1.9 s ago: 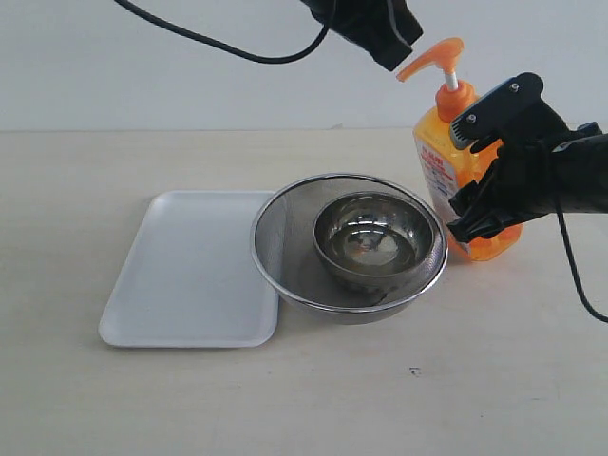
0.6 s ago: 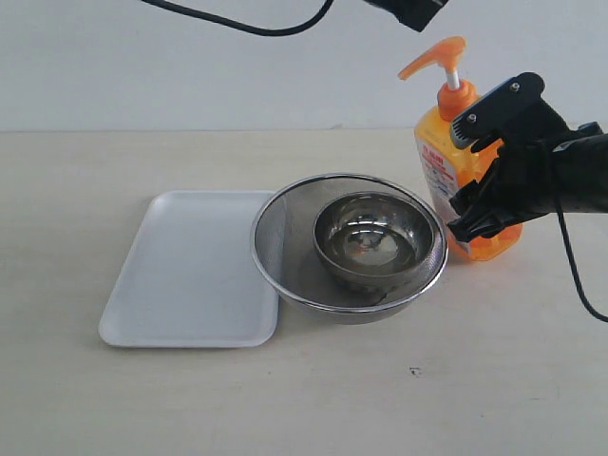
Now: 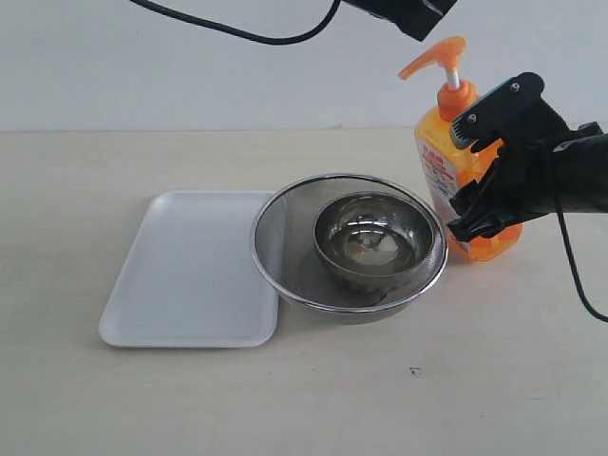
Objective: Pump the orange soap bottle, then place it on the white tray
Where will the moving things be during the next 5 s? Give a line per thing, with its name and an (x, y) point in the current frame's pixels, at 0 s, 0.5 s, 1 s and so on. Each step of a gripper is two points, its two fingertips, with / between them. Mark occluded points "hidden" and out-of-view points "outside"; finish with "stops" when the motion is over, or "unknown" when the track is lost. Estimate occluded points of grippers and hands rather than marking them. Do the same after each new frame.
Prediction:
robot's left gripper: (449, 5)/(451, 8) (448, 8)/(451, 11) (446, 40)/(448, 43) (448, 46)/(450, 49) (449, 51)/(451, 54) (451, 54)/(454, 57) (448, 62)/(450, 65) stops

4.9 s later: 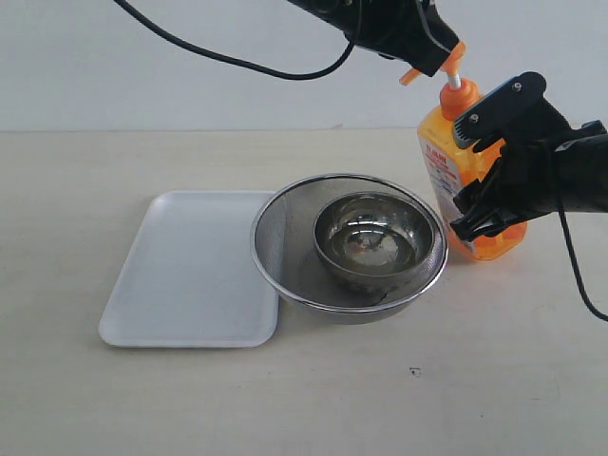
robot's left gripper: (447, 62)/(450, 65) (447, 62)/(450, 65) (447, 62)/(450, 65) (447, 62)/(450, 65) (448, 60)/(450, 63) outside outside outside outside outside outside
robot's right gripper: (459, 204)/(504, 168) (459, 204)/(504, 168) (459, 204)/(504, 168) (459, 204)/(504, 168) (459, 204)/(504, 168) (458, 205)/(503, 169) (458, 204)/(503, 169) (458, 204)/(504, 169) (458, 204)/(504, 169) (458, 202)/(504, 168) (461, 186)/(509, 151)

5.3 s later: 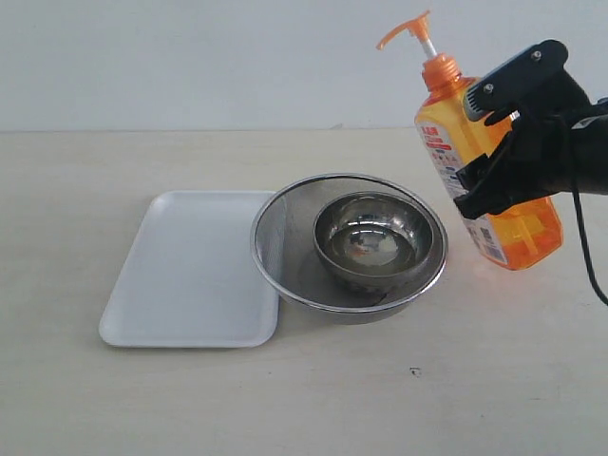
orange soap pump bottle: (483, 160) (490, 142) (493, 100) (478, 77) (477, 68) (477, 91) (468, 124) (468, 142) (491, 159) (502, 166) (508, 167)
robot's right gripper: (463, 176)/(513, 140) (467, 162)/(521, 130) (477, 108)/(540, 91) (453, 81)/(515, 63) (450, 65)/(513, 48) (458, 95)/(519, 76) (445, 132)/(500, 119) (447, 148)/(502, 136) (472, 184)/(530, 172) (484, 191)/(544, 180) (484, 191)/(549, 181)

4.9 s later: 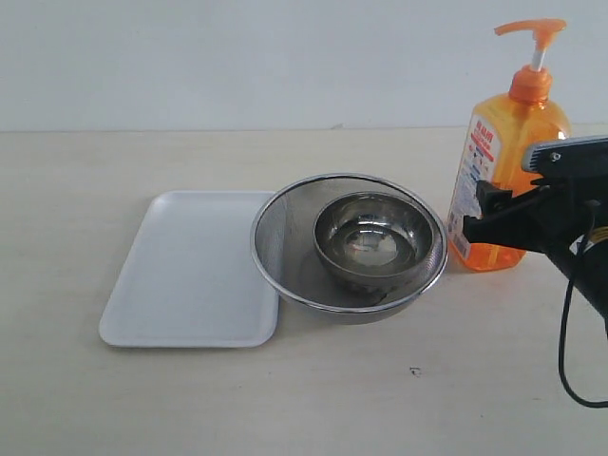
orange soap pump bottle: (508, 167) (509, 167) (503, 162) (503, 162) (496, 161) (493, 161) (496, 161) (512, 131) (505, 110) (489, 92) (440, 77)
robot's right gripper: (484, 191)/(548, 181) (484, 187)/(549, 177) (479, 177)/(543, 169) (465, 176)/(544, 165) (460, 140)/(533, 130) (468, 140)/(530, 133) (468, 140)/(530, 124) (479, 106)/(546, 84) (487, 70)/(560, 42) (455, 58)/(524, 30) (411, 41)/(475, 10)

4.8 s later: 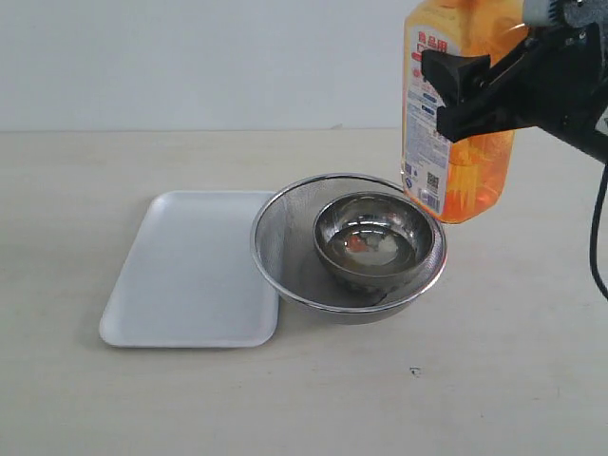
orange soap pump bottle: (462, 87) (409, 62) (274, 78) (176, 90) (149, 105) (150, 134) (170, 171) (172, 179) stops
robot's right gripper: (427, 56)/(492, 25) (369, 20)/outside (225, 14)/outside (107, 56)/(168, 9) (83, 78)/(141, 37) (109, 111)/(164, 79) (133, 150)/(185, 123) (130, 150)/(187, 125) (112, 119)/(178, 91) (123, 102)/(193, 73) (137, 85)/(184, 66)

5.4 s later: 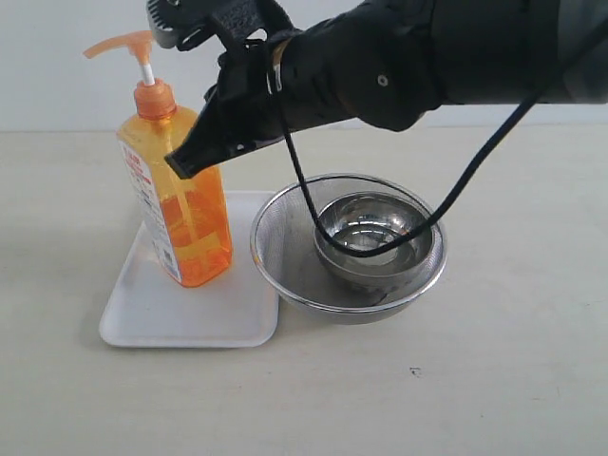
robot's left gripper: outside outside outside outside (47, 174)/(51, 176) (75, 157)/(78, 158) (100, 175)/(103, 176) (108, 152)/(111, 153) (118, 160)/(121, 161) (118, 149)/(121, 151) (120, 150)/(123, 152)
robot's right gripper: (211, 124)/(212, 123) (251, 135)/(251, 134) (251, 103)/(252, 103) (286, 57)/(286, 57) (285, 74)/(285, 74) (267, 95)/(267, 95) (242, 113)/(242, 113) (228, 142)/(228, 141) (237, 151)/(237, 151) (214, 166)/(214, 166) (217, 171)/(217, 171)

